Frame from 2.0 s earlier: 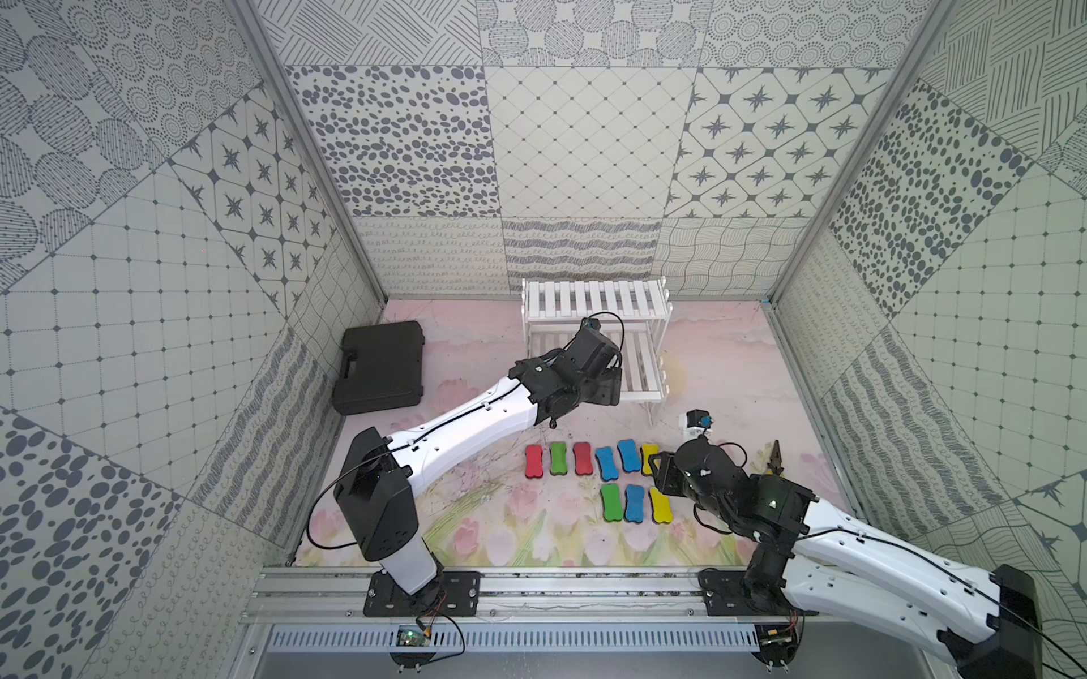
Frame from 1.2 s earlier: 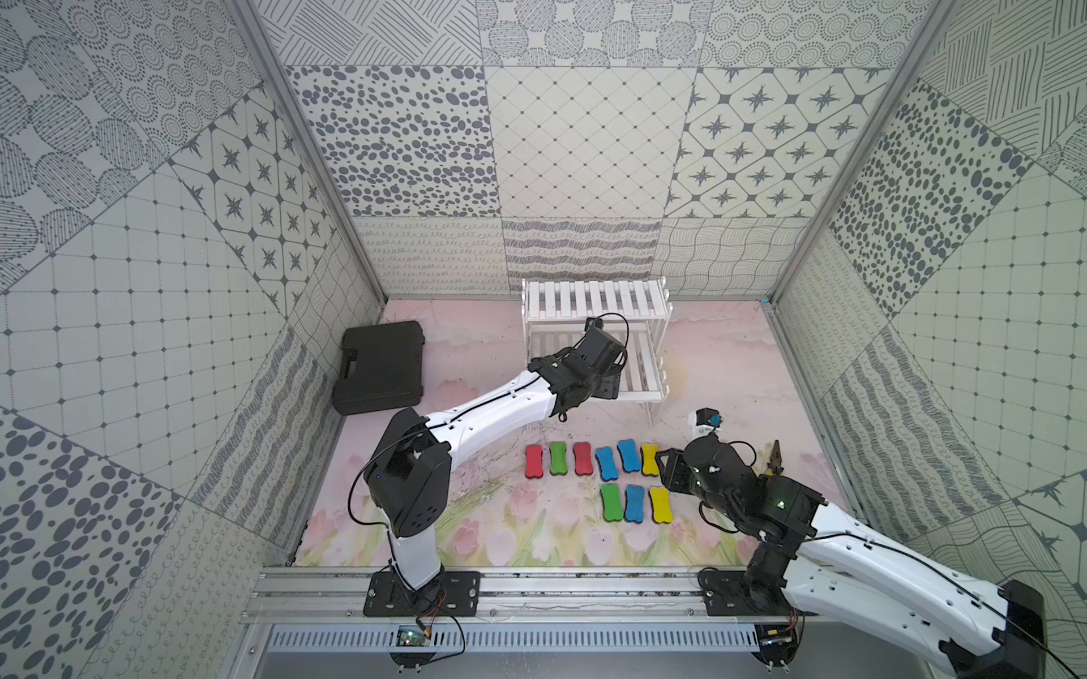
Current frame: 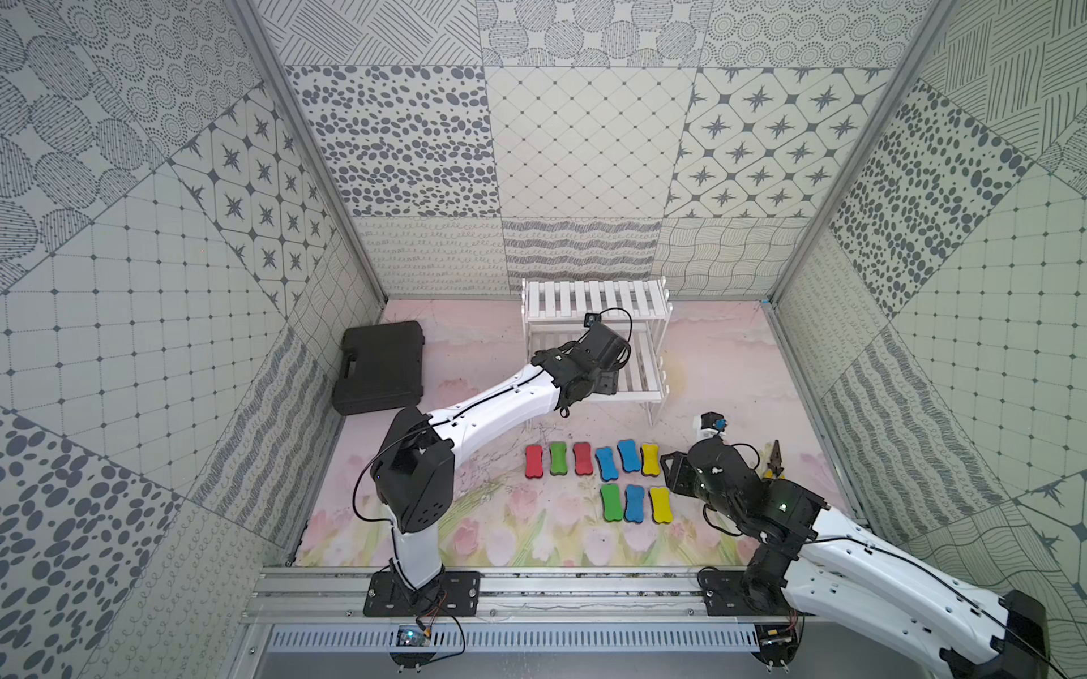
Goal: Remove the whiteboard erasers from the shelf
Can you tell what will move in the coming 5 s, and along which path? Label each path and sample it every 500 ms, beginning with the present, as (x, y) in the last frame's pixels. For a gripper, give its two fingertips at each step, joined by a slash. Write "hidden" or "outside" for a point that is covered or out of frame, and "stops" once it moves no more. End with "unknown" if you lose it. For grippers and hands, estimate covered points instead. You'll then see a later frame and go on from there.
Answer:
robot's left gripper: (579, 369)/(611, 372) (585, 372)/(616, 376) (588, 369)/(619, 373) (582, 370)/(612, 374) (582, 374)/(600, 377) (579, 383)/(597, 384) (565, 481)/(583, 482) (571, 517)/(589, 518) (581, 513)/(599, 513) (578, 510)/(605, 510) (571, 471)/(604, 470)

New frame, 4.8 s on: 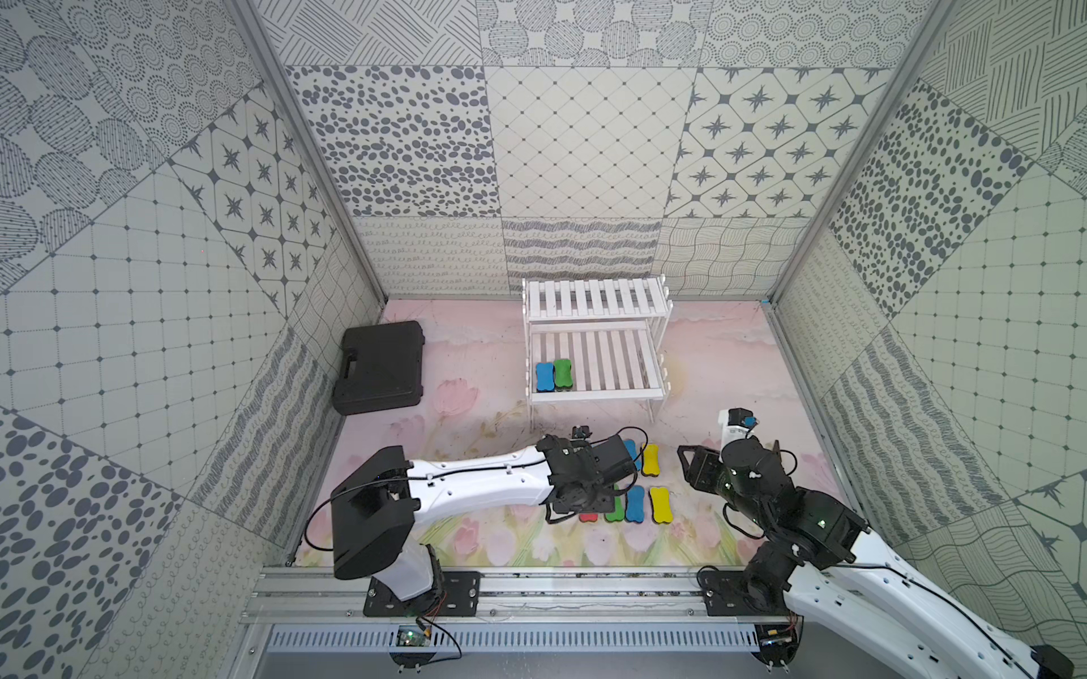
robot's left gripper: (576, 499)/(607, 498) (570, 416)/(602, 414) (570, 380)/(599, 381) (566, 374)/(597, 376) (566, 373)/(594, 374) (571, 364)/(601, 365) (560, 368)/(590, 367) (560, 373)/(584, 373) (565, 372)/(583, 371) (555, 418)/(575, 418) (537, 505)/(556, 506)

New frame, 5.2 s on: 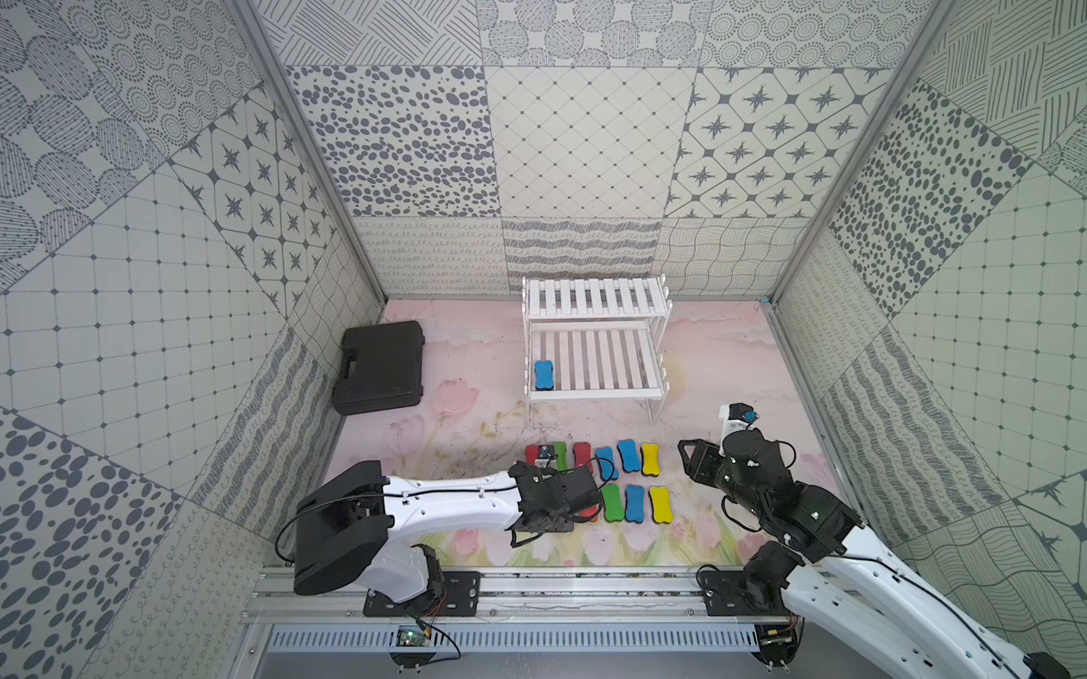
robot's left gripper: (542, 514)/(560, 513) (553, 513)/(574, 513) (547, 509)/(575, 508) (542, 439)/(576, 436) (549, 388)/(582, 388) (544, 376)/(576, 377) (551, 379)/(580, 381) (543, 368)/(575, 368) (541, 376)/(567, 378) (545, 375)/(561, 376) (529, 429)/(548, 430)

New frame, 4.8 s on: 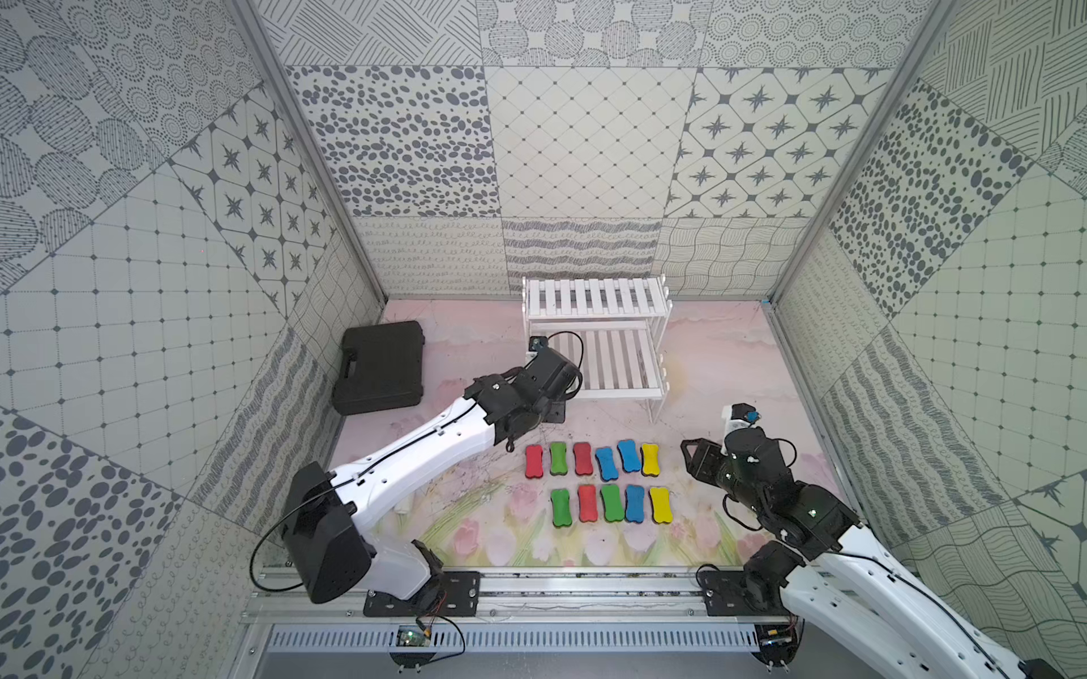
robot's left gripper: (536, 397)/(554, 398) (516, 497)/(535, 499) (520, 518)/(539, 519) (516, 514)/(550, 513) (474, 467)/(520, 453) (441, 425)/(485, 413) (426, 415)/(467, 408) (438, 399)/(478, 396) stops
robot's right gripper: (682, 444)/(700, 450) (682, 447)/(700, 453) (683, 447)/(700, 453) (683, 446)/(701, 453) (677, 444)/(707, 455) (676, 441)/(714, 455) (683, 437)/(722, 451) (684, 426)/(727, 439) (699, 398)/(744, 414) (712, 390)/(756, 401) (711, 383)/(753, 391)

